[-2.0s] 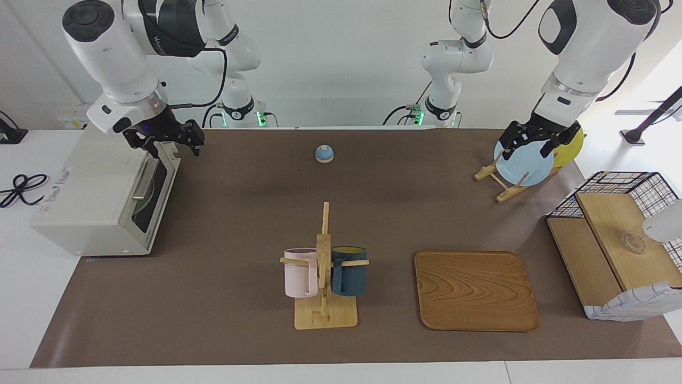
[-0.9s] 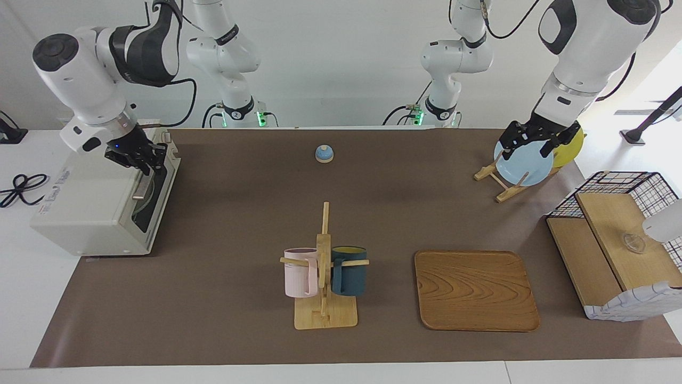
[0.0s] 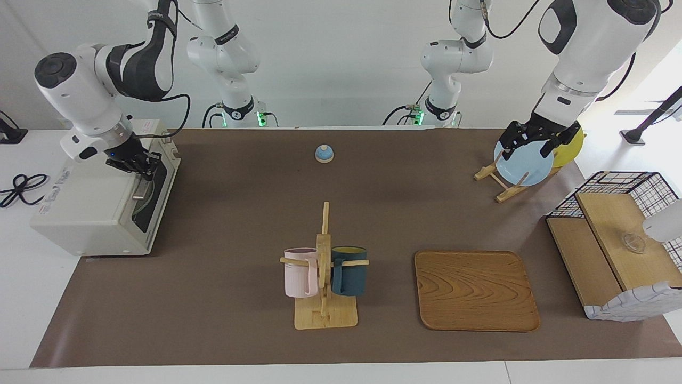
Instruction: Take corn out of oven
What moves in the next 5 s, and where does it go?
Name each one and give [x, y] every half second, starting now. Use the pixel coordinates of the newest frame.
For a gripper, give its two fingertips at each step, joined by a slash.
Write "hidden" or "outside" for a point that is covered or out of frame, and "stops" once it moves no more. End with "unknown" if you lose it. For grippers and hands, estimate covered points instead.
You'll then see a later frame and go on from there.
oven door with glass window: [152, 195] [157, 196] [169, 199] [179, 204] [185, 208] stops
light green plate: hidden [150, 196] [150, 196] [150, 196] [150, 196] [150, 196] [150, 196] [150, 196] [150, 196] [165, 201] [227, 201]
yellow corn cob: hidden [132, 193] [136, 192] [142, 192] [148, 193] [152, 193] [152, 193] [152, 193] [152, 193] [164, 198] [215, 201]
robot's right gripper: [149, 178]/[149, 178] [153, 180]/[153, 180] [192, 195]/[192, 195] [206, 211]/[206, 211] [213, 218]/[213, 218] [229, 221]/[230, 221] [198, 199]/[207, 199] [174, 192]/[191, 192] [180, 196]/[192, 196] [189, 195]/[191, 194] [251, 192]/[252, 192]

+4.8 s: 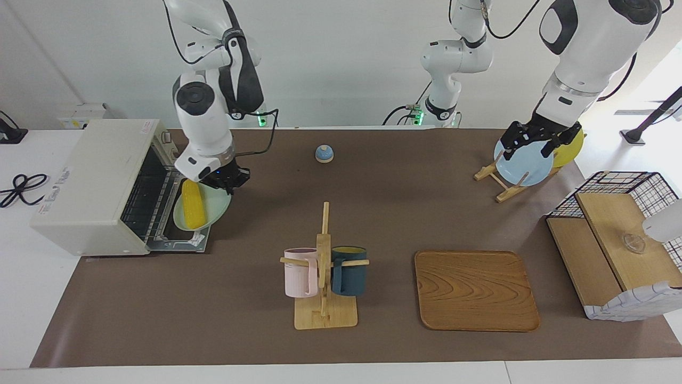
oven door with glass window: [186, 210] [186, 210] [186, 210] [186, 210] [186, 210] [186, 210] [186, 210] [182, 205] [165, 199] [153, 195] [152, 195]
light green plate: [202, 204] [278, 197] [321, 202] [321, 208] stops
yellow corn cob: [194, 204] [261, 195] [307, 197] [310, 202] [310, 202] [310, 202] [310, 202] [310, 202] [341, 207] [409, 222] [478, 265]
robot's left gripper: [509, 158]/[545, 155] [509, 158]/[545, 155] [508, 159]/[544, 156] [502, 162]/[536, 160] [427, 168]/[460, 168] [332, 177]/[362, 177] [301, 206]/[330, 206] [296, 204]/[321, 205] [310, 213]/[325, 212] [395, 223]/[411, 222] [481, 273]/[498, 271]
robot's right gripper: [229, 193]/[230, 193] [311, 191]/[312, 191] [347, 202]/[348, 203] [327, 209]/[333, 210] [264, 218]/[264, 218] [225, 219]/[225, 219] [218, 219]/[218, 219] [210, 211]/[210, 211] [171, 188]/[172, 188] [151, 173]/[151, 173] [168, 161]/[175, 161]

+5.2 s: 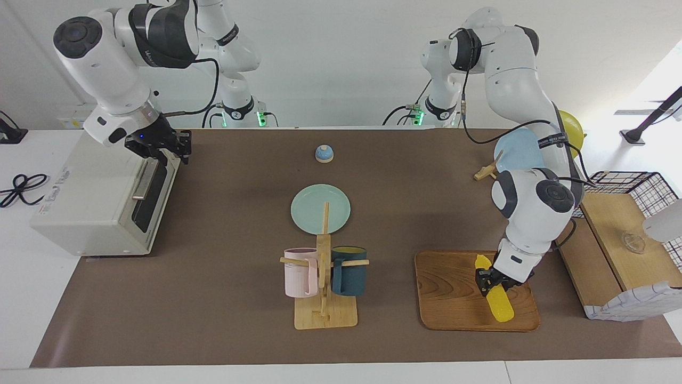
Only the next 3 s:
yellow corn cob: [494, 288] [487, 290] [479, 291] stops
robot's left gripper: [485, 295]/[502, 293] [478, 296]/[500, 295] [486, 277]/[519, 275] [508, 220]/[543, 218] [527, 142]/[562, 140] [509, 134]/[542, 133] [511, 150]/[546, 148]
robot's right gripper: [166, 163]/[185, 161] [167, 161]/[204, 158] stops

